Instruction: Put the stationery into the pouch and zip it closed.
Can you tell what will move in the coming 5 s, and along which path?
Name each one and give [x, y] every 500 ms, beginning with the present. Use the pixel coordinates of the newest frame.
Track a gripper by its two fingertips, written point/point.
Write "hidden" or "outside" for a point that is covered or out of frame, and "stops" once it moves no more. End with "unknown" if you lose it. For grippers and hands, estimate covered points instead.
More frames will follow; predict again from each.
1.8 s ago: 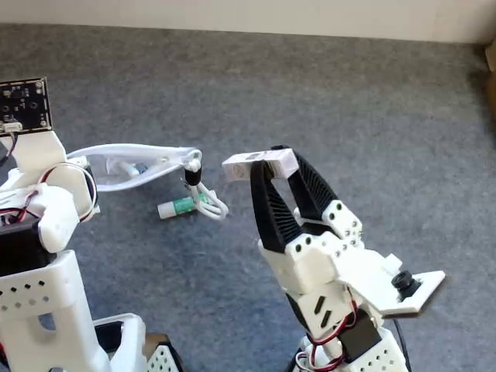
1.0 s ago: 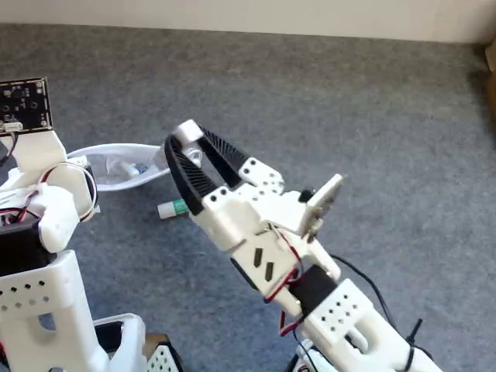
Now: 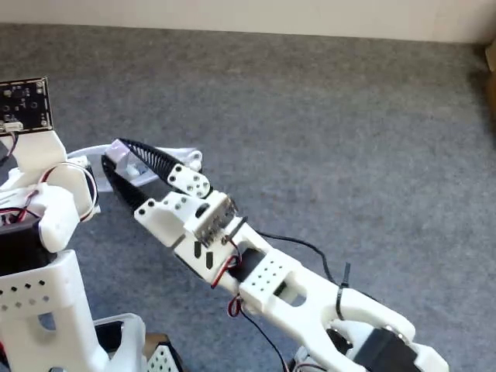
translucent zipper pouch: [133, 167] [134, 166] [136, 166] [137, 166] [137, 166] [122, 164] [111, 162] [109, 161] stops
small white eraser box: [119, 157] [120, 161] [121, 165] [123, 169] [124, 169] [111, 166] [102, 164] [99, 165] stops
left gripper: [79, 164]/[84, 169] [81, 164]/[85, 168] [82, 163]/[87, 168] [84, 163]/[89, 167] [86, 163]/[90, 167] [65, 163]/[69, 168] [49, 163]/[54, 169] [45, 164]/[50, 170] [42, 165]/[46, 171] stops
right gripper: [103, 156]/[119, 139] [109, 157]/[126, 138] [114, 158]/[133, 136] [124, 158]/[143, 136] [149, 164]/[169, 143] [179, 180]/[200, 161] [191, 193]/[211, 176] [190, 202]/[210, 183] [189, 210]/[208, 190] [190, 211]/[205, 193] [188, 200]/[202, 199]

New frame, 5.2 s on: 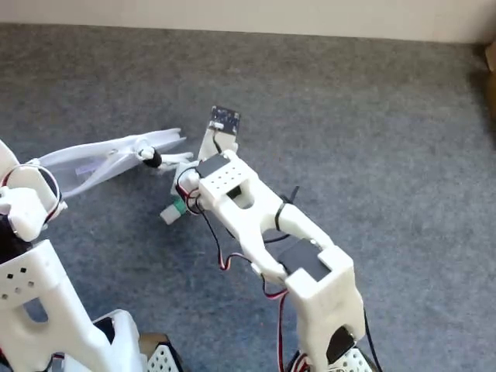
translucent zipper pouch: [107, 160] [107, 160] [107, 160] [107, 160] [107, 160] [108, 160] [122, 167] [130, 169] stops
small white eraser box: [96, 165] [96, 165] [96, 165] [96, 165] [96, 165] [98, 165] [113, 168] [120, 170] stops
green and white glue stick: [184, 203] [197, 205] [222, 205] [221, 190] [230, 191] [236, 187] [239, 190] [232, 200] [226, 191] [222, 176] [213, 170]
left gripper: [40, 166]/[45, 171] [40, 166]/[45, 171] [40, 166]/[45, 171] [40, 166]/[45, 171] [41, 166]/[45, 171] [44, 165]/[48, 170] [65, 164]/[70, 168] [77, 164]/[81, 169] stops
right gripper: [186, 194]/[201, 203] [195, 193]/[210, 201] [216, 193]/[234, 199] [215, 179]/[233, 185] [222, 179]/[241, 182] [226, 174]/[246, 175] [229, 176]/[249, 176] [222, 192]/[241, 190] [217, 184]/[238, 179] [214, 168]/[236, 162] [206, 162]/[230, 154]

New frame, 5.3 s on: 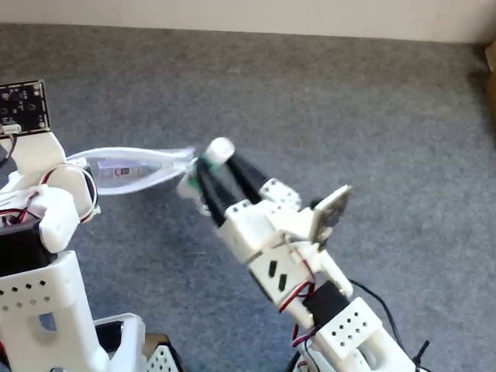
green and white glue stick: [206, 167] [137, 190] [112, 168] [116, 168] [121, 163] [131, 166] [140, 170] [143, 171] stops
right gripper: [199, 160]/[226, 151] [130, 184]/[160, 167] [95, 159]/[123, 141] [97, 164]/[120, 143] [101, 157]/[122, 138] [104, 156]/[125, 133] [106, 155]/[128, 129] [123, 167]/[145, 140] [144, 188]/[166, 163] [166, 218]/[182, 196] [179, 211]/[194, 189]

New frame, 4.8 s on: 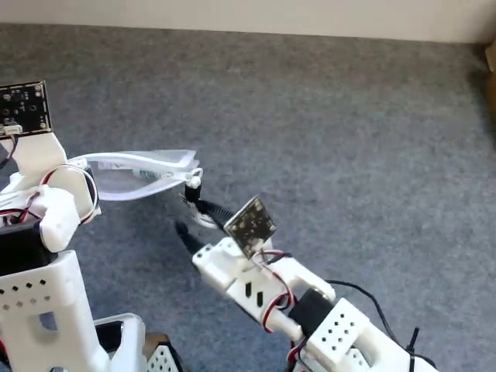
translucent zipper pouch: [134, 174] [134, 174] [134, 174] [134, 174] [137, 175] [141, 177] [150, 175] [181, 171] [209, 172] [236, 174] [254, 169]
green and white glue stick: [144, 171] [144, 171] [144, 172] [144, 172] [147, 175] [151, 177] [159, 180] [187, 191] [213, 186] [238, 181] [243, 176]
left gripper: [81, 165]/[86, 170] [81, 165]/[86, 170] [81, 165]/[86, 170] [81, 165]/[85, 170] [84, 165]/[89, 170] [87, 165]/[92, 169] [104, 163]/[108, 168] [165, 162]/[172, 166] [198, 170]/[212, 173] [231, 177]/[251, 180] [222, 176]/[237, 184]
right gripper: [175, 222]/[186, 198] [184, 196]/[205, 177] [181, 194]/[198, 179] [177, 191]/[191, 182] [193, 200]/[205, 190] [203, 210]/[214, 198] [197, 227]/[208, 215] [189, 257]/[198, 244] [190, 258]/[198, 245] [190, 260]/[199, 246] [214, 243]/[223, 232]

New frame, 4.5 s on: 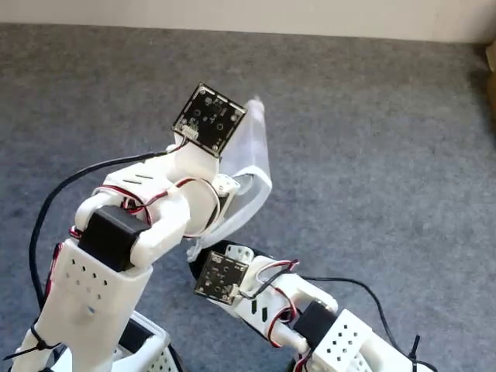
translucent zipper pouch: [236, 174] [254, 169] [272, 165] [273, 162] [275, 160] [276, 157] [272, 149] [271, 147] stops
small white eraser box: hidden hidden [266, 150] [266, 149] [267, 147] [267, 145] [265, 139] [263, 137] [262, 136] stops
green and white glue stick: [238, 181] [243, 176] [249, 170] [253, 167] [257, 164] [260, 161] [259, 153] [260, 150] [258, 149] [256, 148] [254, 148]
left gripper: [231, 177]/[251, 180] [222, 176]/[237, 184] [212, 175]/[222, 188] [222, 176]/[233, 189] [233, 177]/[243, 189] [243, 177]/[253, 190] [247, 170]/[261, 187] [249, 173]/[257, 183] [250, 171]/[254, 179] stops
right gripper: [190, 260]/[199, 246] [214, 243]/[223, 232] [238, 226]/[247, 218] [245, 222]/[255, 214] [253, 218]/[263, 211] [260, 215]/[270, 207] [262, 207]/[272, 198] [281, 184]/[294, 177] [289, 170]/[304, 164] [297, 161]/[312, 154] [300, 161]/[316, 154]

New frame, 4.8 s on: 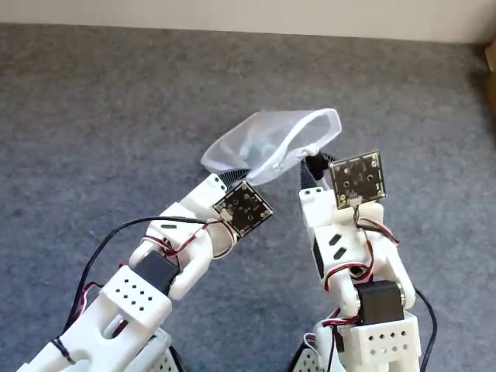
translucent zipper pouch: [270, 144] [268, 145] [266, 145] [264, 146] [264, 146] [264, 146] [264, 145] [264, 144] [262, 150] [273, 185] [284, 207]
small white eraser box: [259, 136] [257, 137] [256, 138] [254, 138] [254, 138] [253, 138] [253, 138] hidden hidden [284, 160] [288, 163]
green and white glue stick: [255, 148] [253, 149] [251, 150] [249, 150] [248, 150] [247, 149] [246, 148] [245, 148] hidden [277, 192] [284, 195]
beige pen: [230, 155] [229, 156] [227, 157] [226, 157] [226, 157] [226, 157] [225, 157] hidden hidden [254, 206] [256, 209]
pink and white pen: [246, 142] [245, 142] [244, 142] [243, 143] [243, 143] [243, 143] [242, 143] hidden hidden [267, 179] [271, 183]
left gripper: [251, 170]/[254, 176] [251, 171]/[254, 176] [250, 171]/[255, 177] [249, 172]/[255, 177] [249, 171]/[255, 176] [249, 170]/[254, 175] [246, 167]/[252, 172] [241, 163]/[247, 168] [230, 169]/[239, 176] [212, 180]/[234, 195] [186, 196]/[217, 216]
right gripper: [303, 160]/[319, 153] [296, 162]/[312, 155] [288, 164]/[304, 157] [285, 164]/[301, 157] [300, 155]/[316, 149] [315, 147]/[331, 140] [328, 143]/[345, 136] [343, 140]/[360, 133] [349, 138]/[368, 132] [360, 150]/[375, 146] [363, 186]/[377, 186]

